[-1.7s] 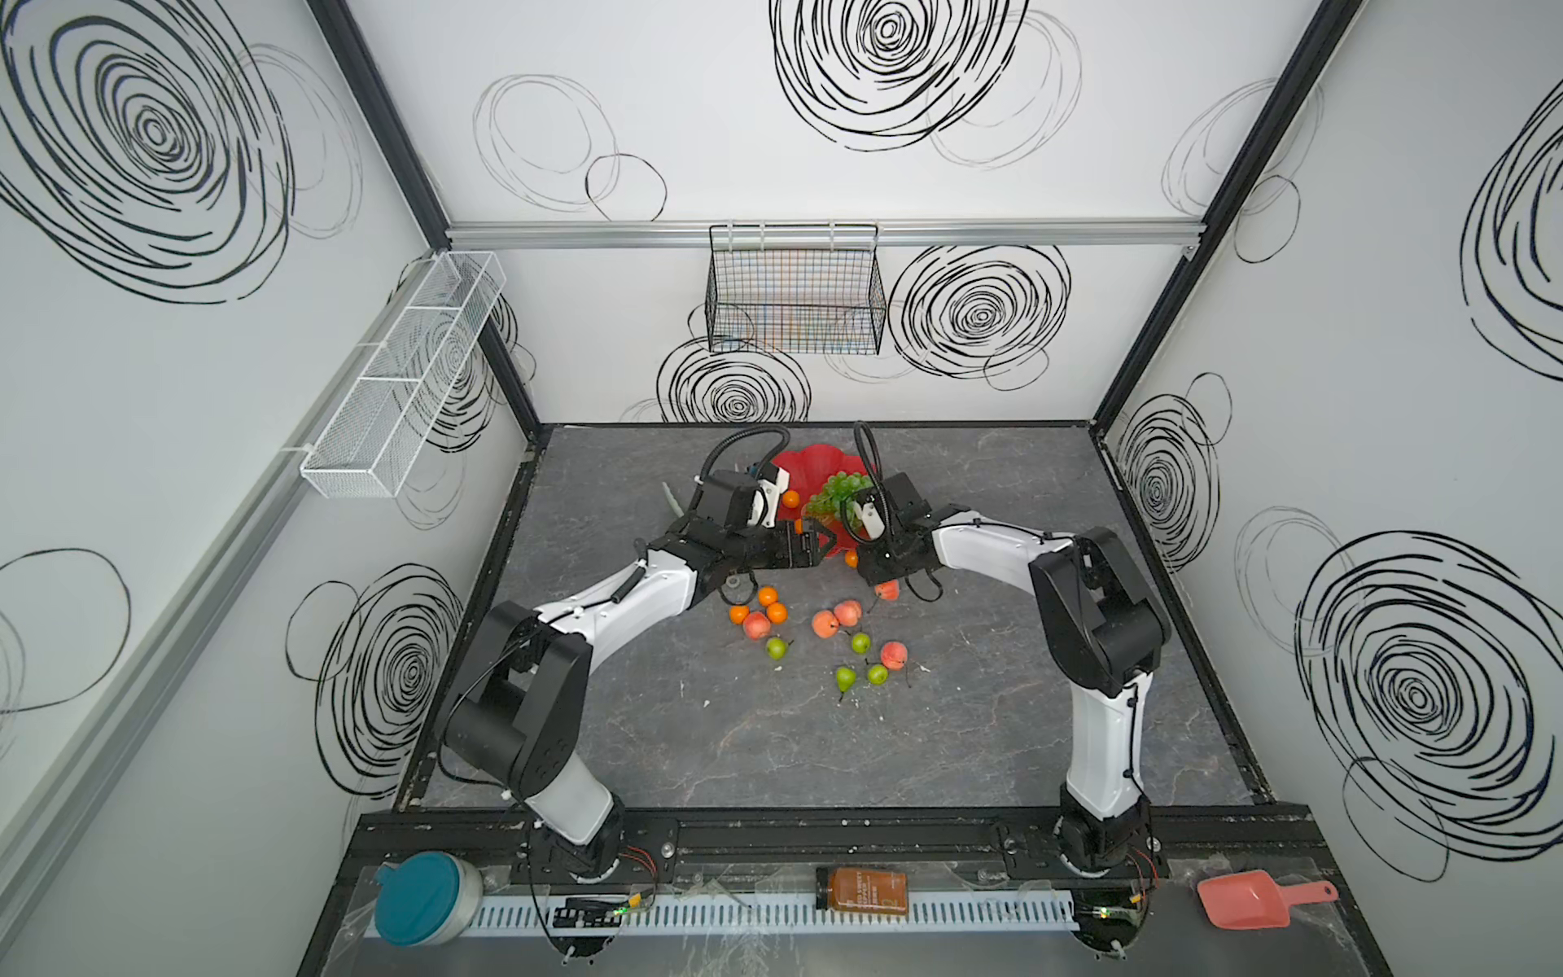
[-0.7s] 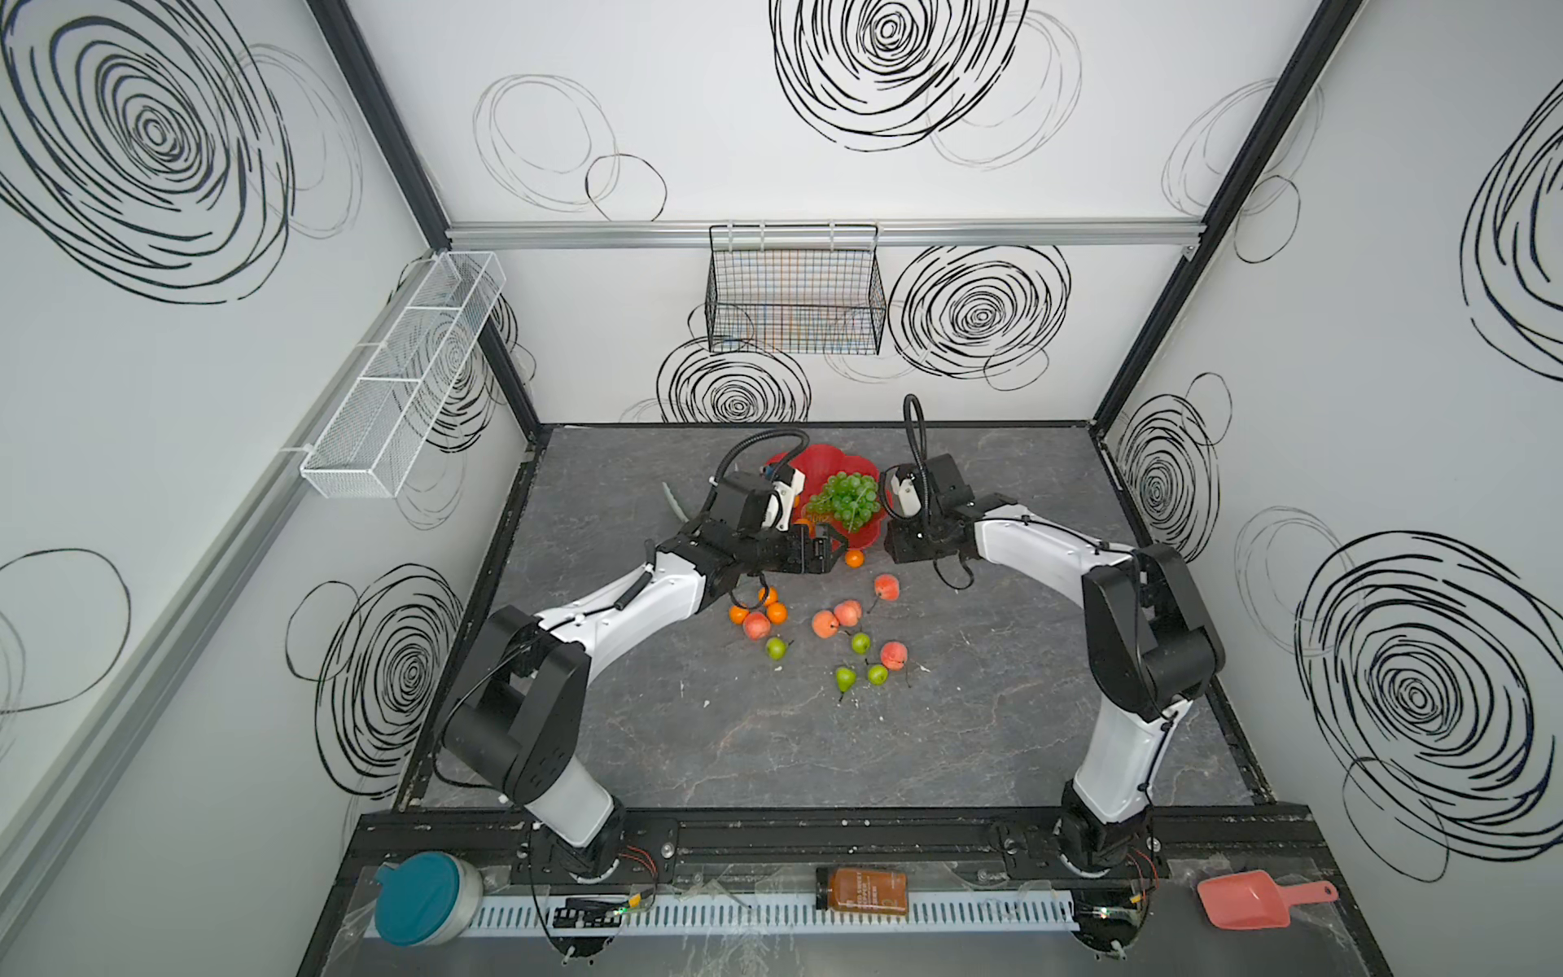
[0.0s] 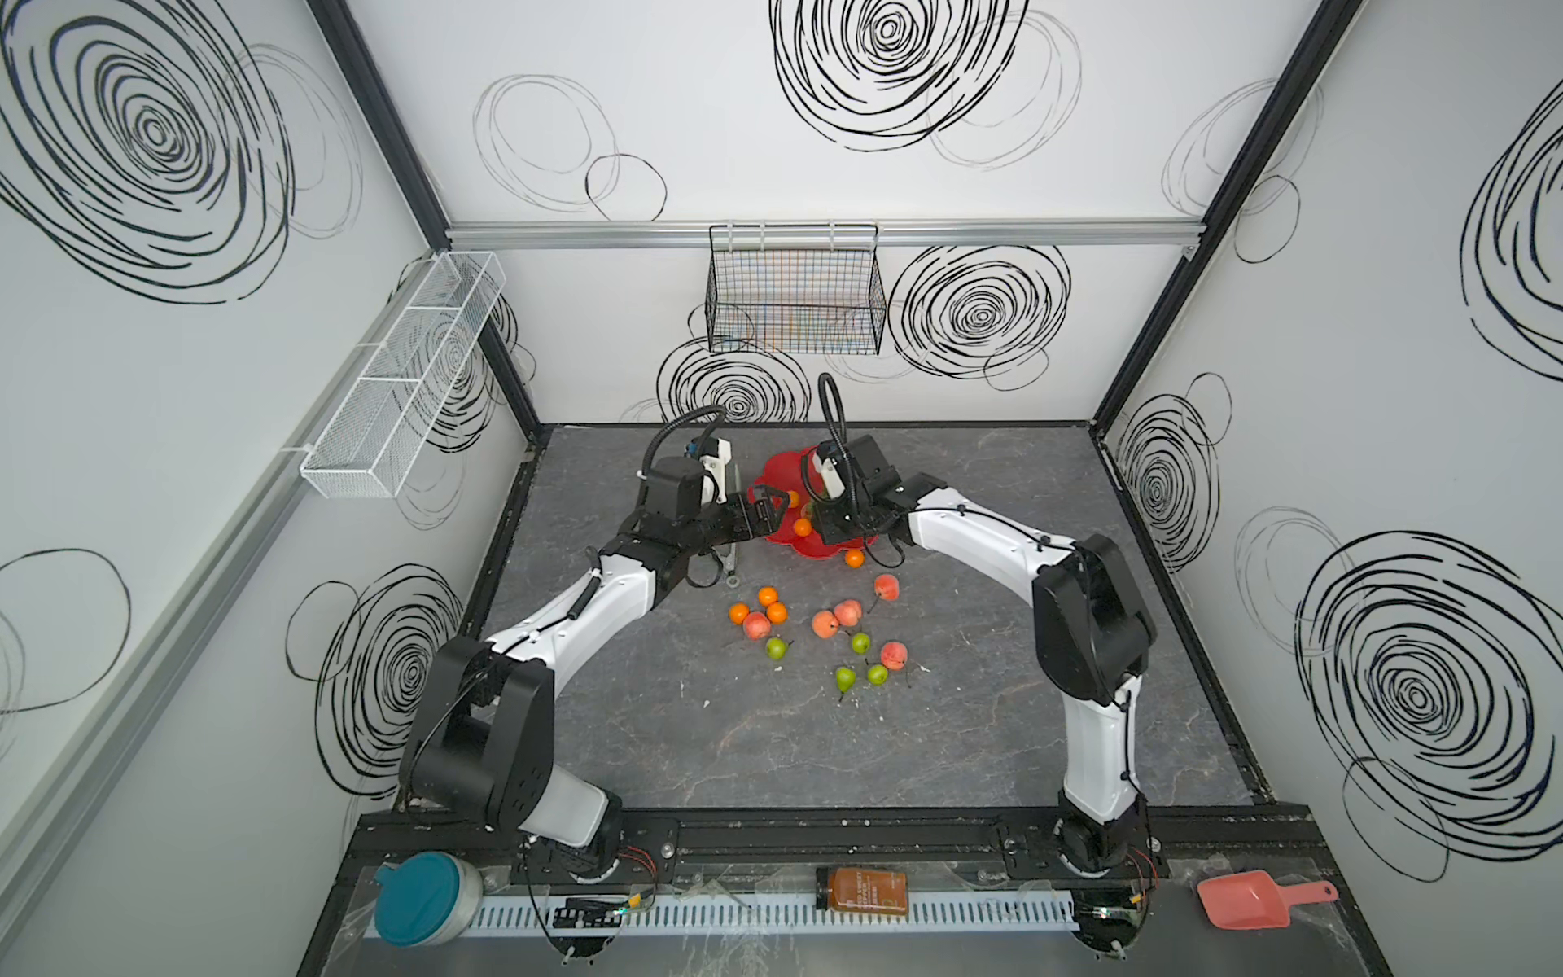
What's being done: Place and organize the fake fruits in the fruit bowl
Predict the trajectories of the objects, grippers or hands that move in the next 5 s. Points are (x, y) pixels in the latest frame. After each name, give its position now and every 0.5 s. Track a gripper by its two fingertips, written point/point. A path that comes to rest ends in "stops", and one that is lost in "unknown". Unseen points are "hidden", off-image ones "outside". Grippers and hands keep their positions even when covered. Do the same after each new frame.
robot's left gripper: (744, 506)/(787, 497) (730, 504)/(770, 490) (729, 506)/(769, 491) (748, 521)/(792, 513) (787, 537)/(835, 540) (785, 559)/(832, 563) (776, 549)/(822, 550) (774, 546)/(819, 546) (772, 545)/(817, 544) stops
robot's right gripper: (813, 524)/(830, 519) (806, 535)/(823, 530) (803, 537)/(824, 532) (805, 533)/(829, 526) (851, 548)/(875, 543) (849, 571)/(874, 566) (839, 564)/(863, 560) stops

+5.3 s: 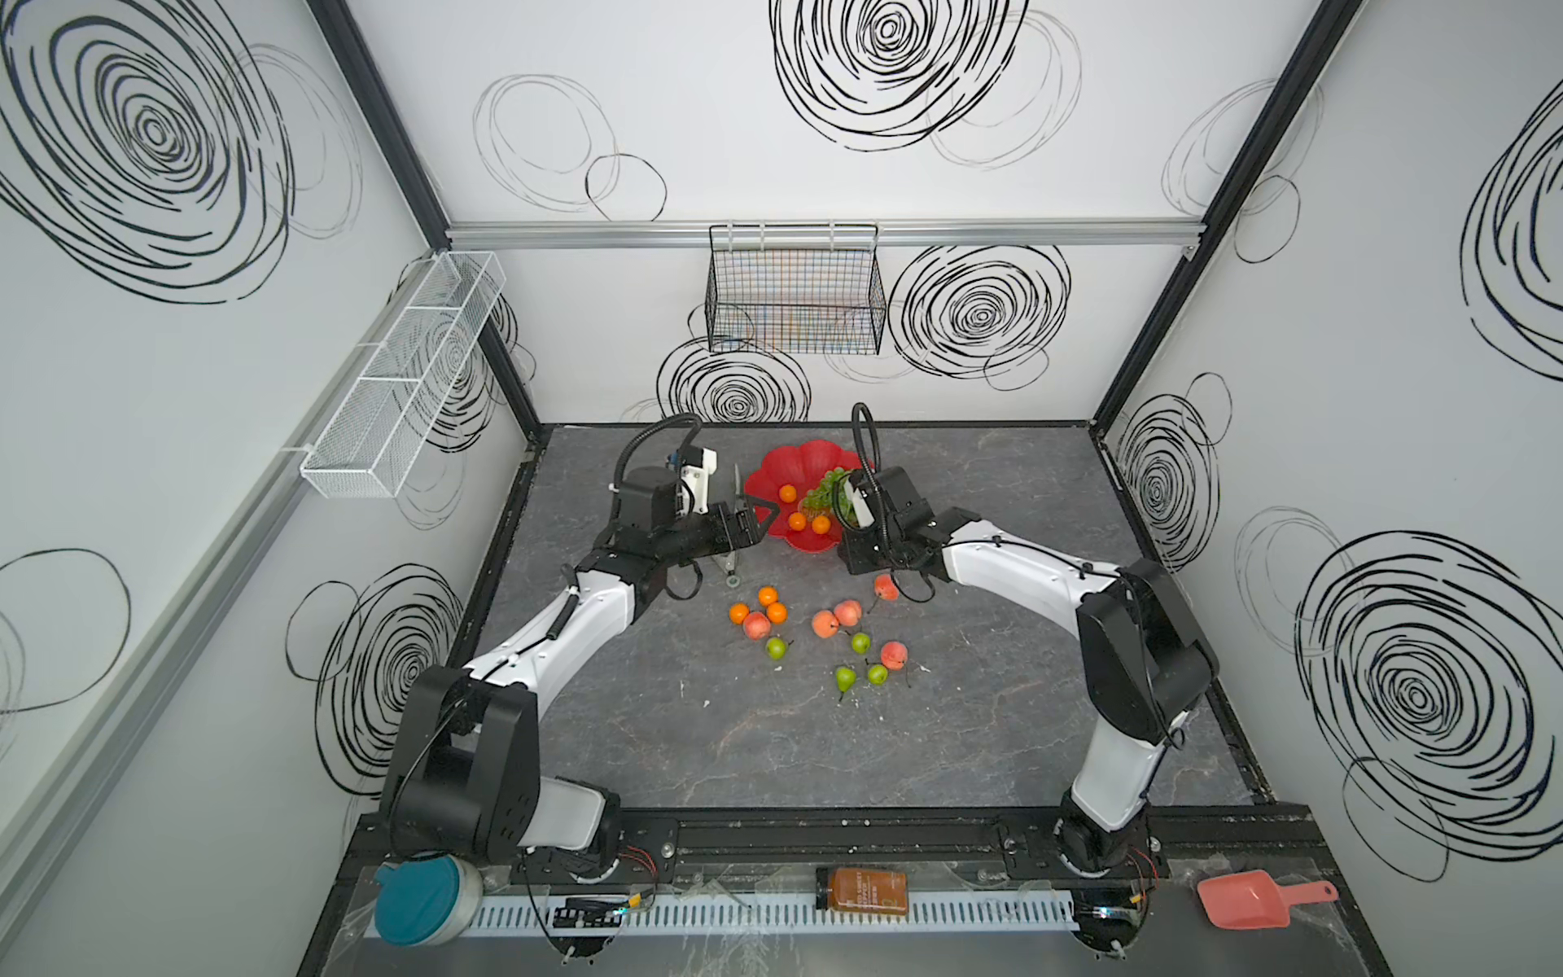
robot's left gripper: (740, 518)/(778, 509) (715, 512)/(746, 495) (715, 518)/(746, 499) (716, 518)/(747, 499) (746, 533)/(786, 523) (697, 584)/(740, 573) (685, 590)/(727, 578) (688, 592)/(729, 580) stops
robot's right gripper: (838, 552)/(855, 548) (808, 530)/(824, 527) (799, 535)/(817, 532) (797, 535)/(818, 531) (812, 534)/(834, 529) (782, 589)/(804, 582) (761, 613)/(783, 605) (761, 611)/(783, 603) (762, 618)/(783, 610) (764, 618)/(783, 611) (776, 617)/(794, 610)

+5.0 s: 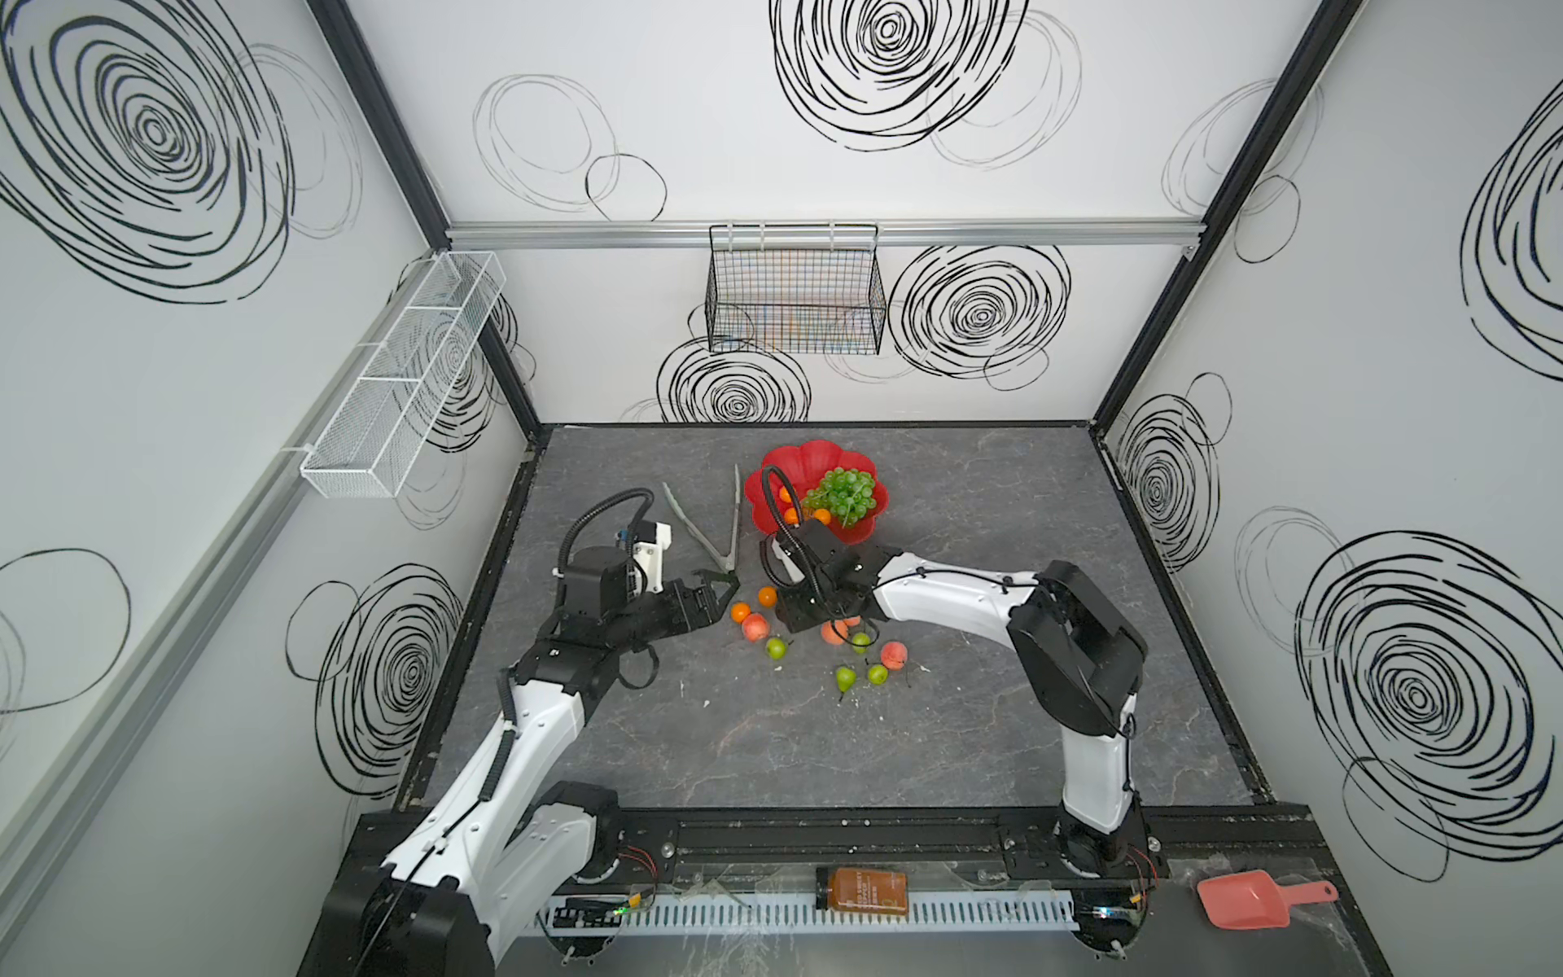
robot's left gripper: (699, 593)/(739, 583) (733, 573)/(773, 564) (755, 525)/(796, 515) (723, 518)/(759, 502) (719, 517)/(755, 501) (716, 518)/(753, 501) (704, 535)/(748, 523) (667, 578)/(714, 566) (649, 589)/(695, 572) stops
robot's right gripper: (776, 617)/(794, 610) (797, 581)/(815, 577) (815, 529)/(832, 527) (797, 529)/(813, 528) (794, 535)/(812, 533) (794, 535)/(816, 532) (799, 536)/(823, 530) (775, 576)/(800, 570) (751, 591)/(777, 586) stops

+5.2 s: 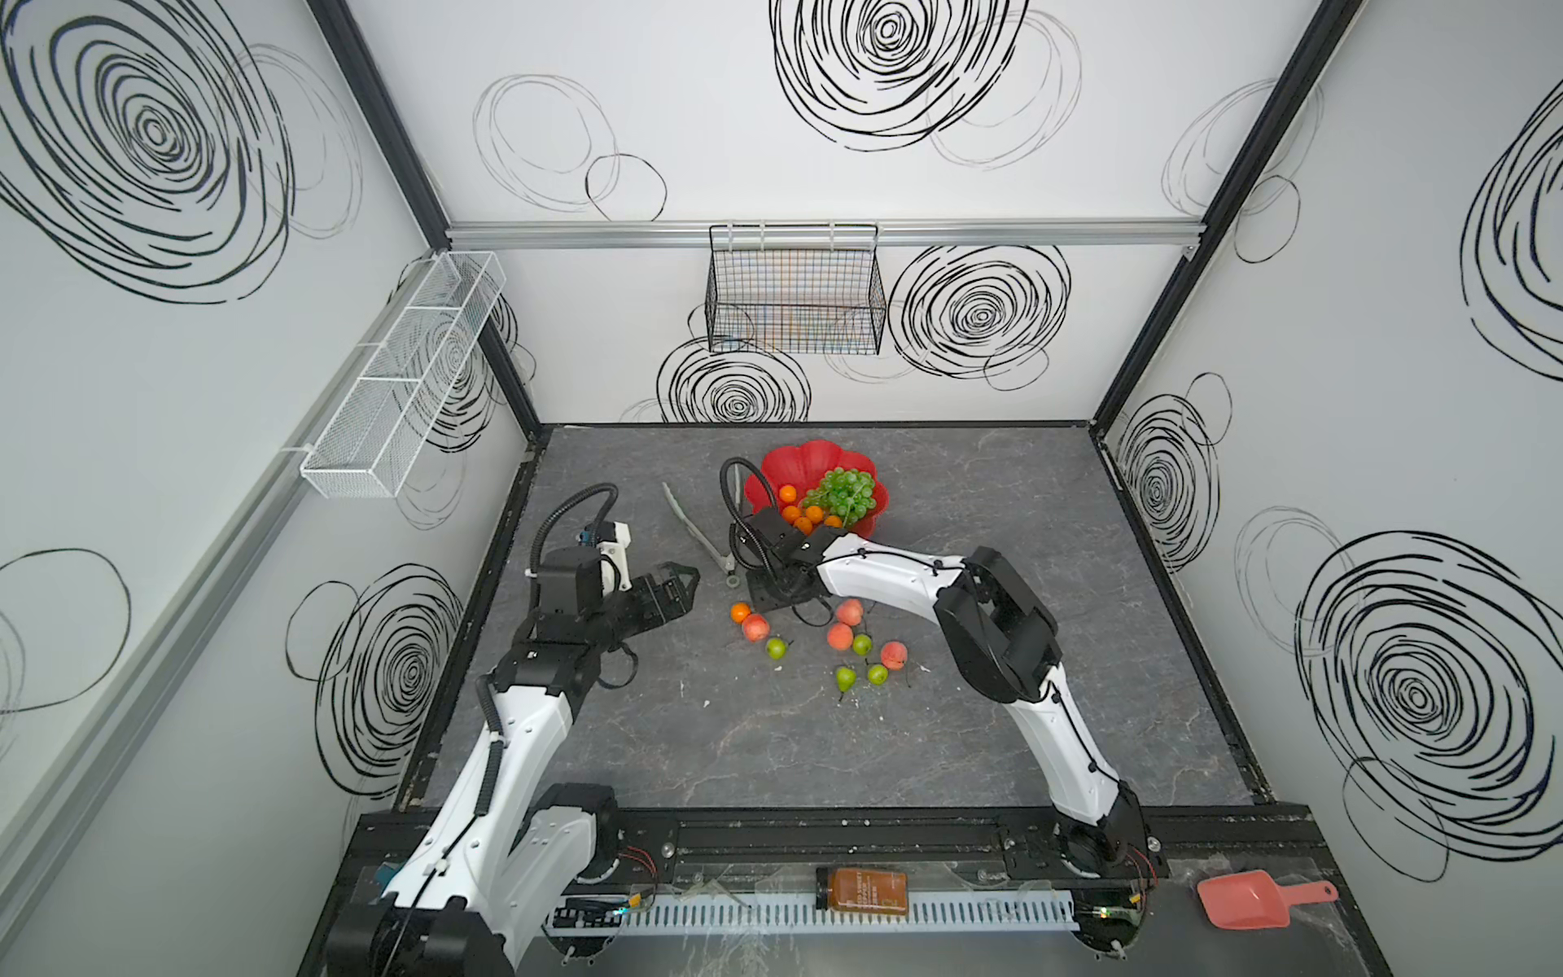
robot's left gripper: (651, 591)/(697, 573) (657, 593)/(703, 577) (690, 576)/(737, 564) (724, 539)/(771, 529) (733, 532)/(776, 522) (723, 526)/(764, 514) (722, 526)/(763, 514) (701, 534)/(746, 523) (652, 588)/(698, 569) (622, 621)/(666, 590) (625, 622)/(666, 590)
robot's right gripper: (756, 599)/(777, 594) (763, 604)/(781, 600) (781, 577)/(800, 574) (825, 542)/(843, 542) (822, 523)/(840, 523) (812, 526)/(830, 526) (811, 528)/(833, 528) (821, 520)/(846, 520) (794, 563)/(820, 560) (732, 599)/(754, 590) (724, 611)/(747, 601)

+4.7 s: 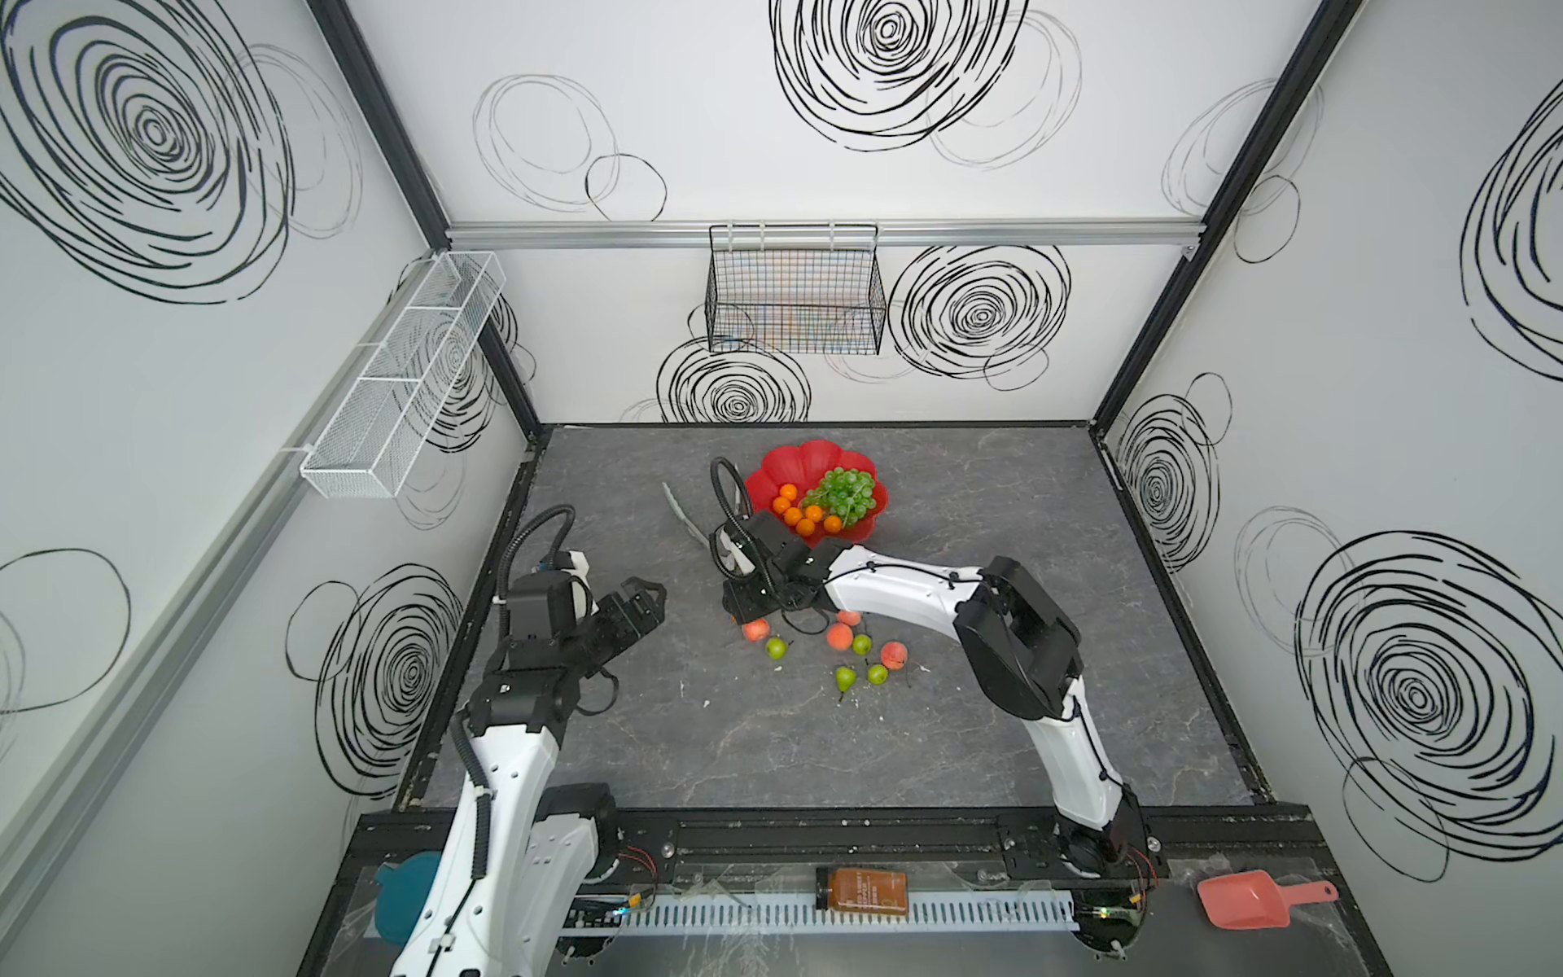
robot's left gripper: (621, 622)/(664, 589) (626, 620)/(667, 589) (626, 620)/(667, 588) (626, 620)/(667, 588) (651, 613)/(695, 590) (698, 590)/(746, 578) (723, 543)/(769, 533) (713, 509)/(755, 495) (732, 523)/(768, 507) (743, 529)/(778, 513) (745, 528)/(782, 515)
robot's right gripper: (725, 607)/(747, 597) (728, 617)/(751, 605) (729, 617)/(749, 607) (733, 615)/(749, 607) (744, 594)/(760, 587) (803, 579)/(819, 575) (822, 558)/(838, 556) (820, 519)/(835, 518) (810, 517)/(826, 517) (809, 530)/(829, 530) (822, 529)/(843, 528)

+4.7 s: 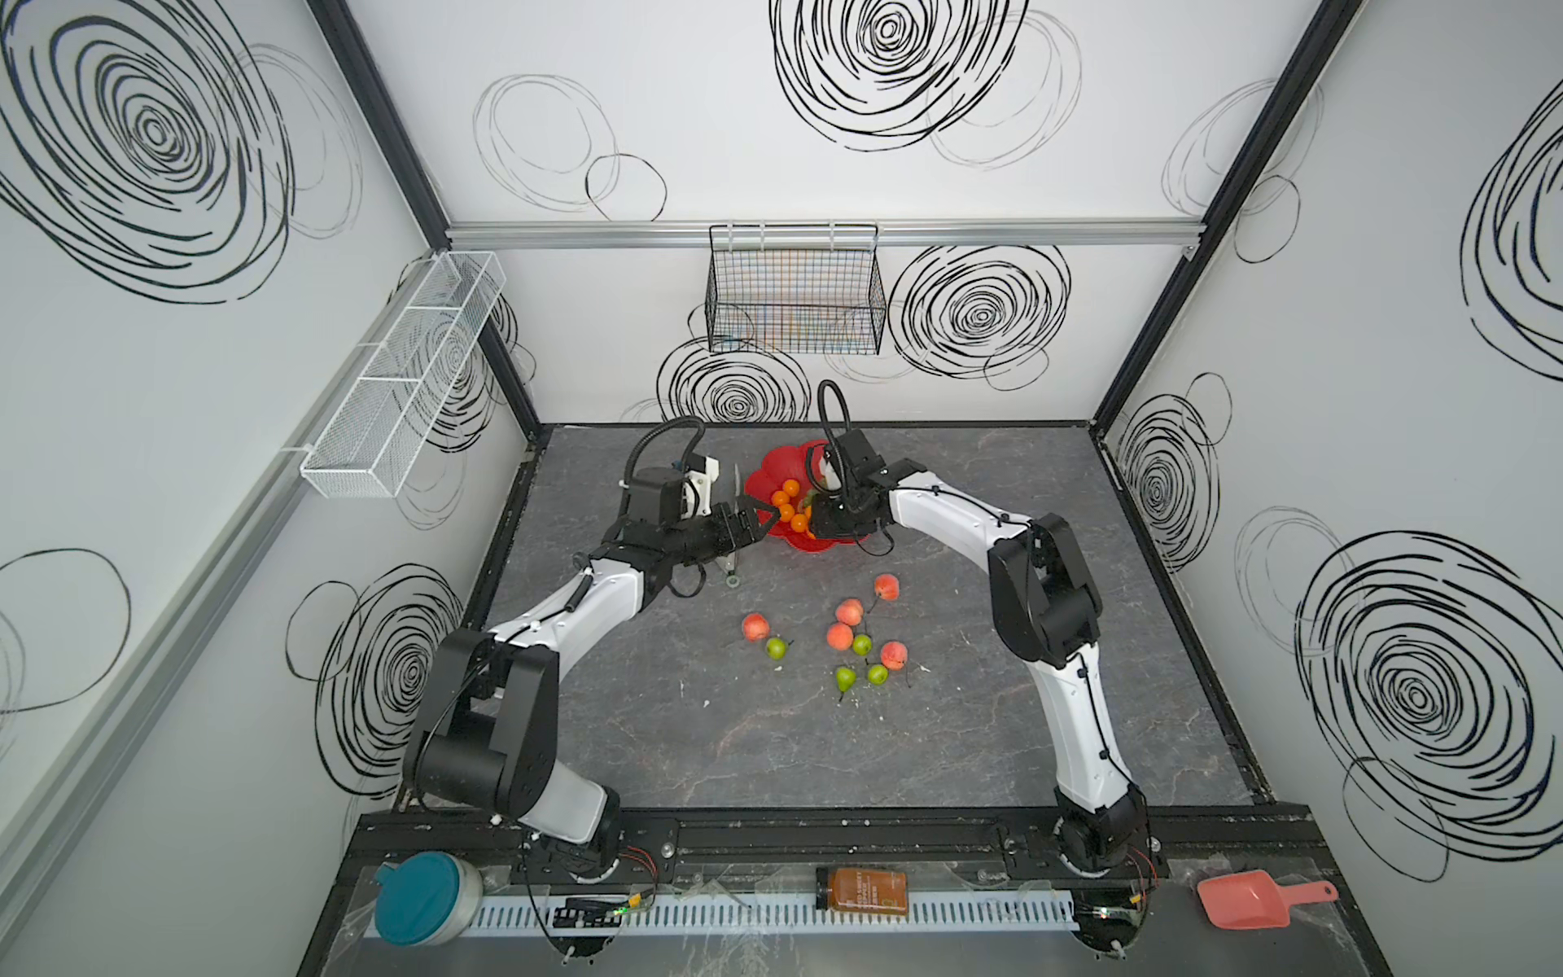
robot's left gripper: (743, 529)/(779, 514) (765, 527)/(804, 523) (810, 561)/(852, 574) (799, 559)/(841, 568) (794, 556)/(835, 563) (785, 548)/(826, 552) (781, 545)/(821, 547) (747, 526)/(787, 519) (743, 527)/(783, 518) (745, 529)/(784, 520) (770, 546)/(812, 545)
robot's right gripper: (809, 528)/(828, 528) (841, 536)/(862, 536) (880, 580)/(908, 581) (873, 585)/(899, 586) (873, 589)/(896, 590) (874, 587)/(895, 588) (876, 562)/(896, 563) (831, 519)/(850, 520) (816, 532)/(835, 532) (816, 532)/(840, 532) (846, 536)/(871, 535)

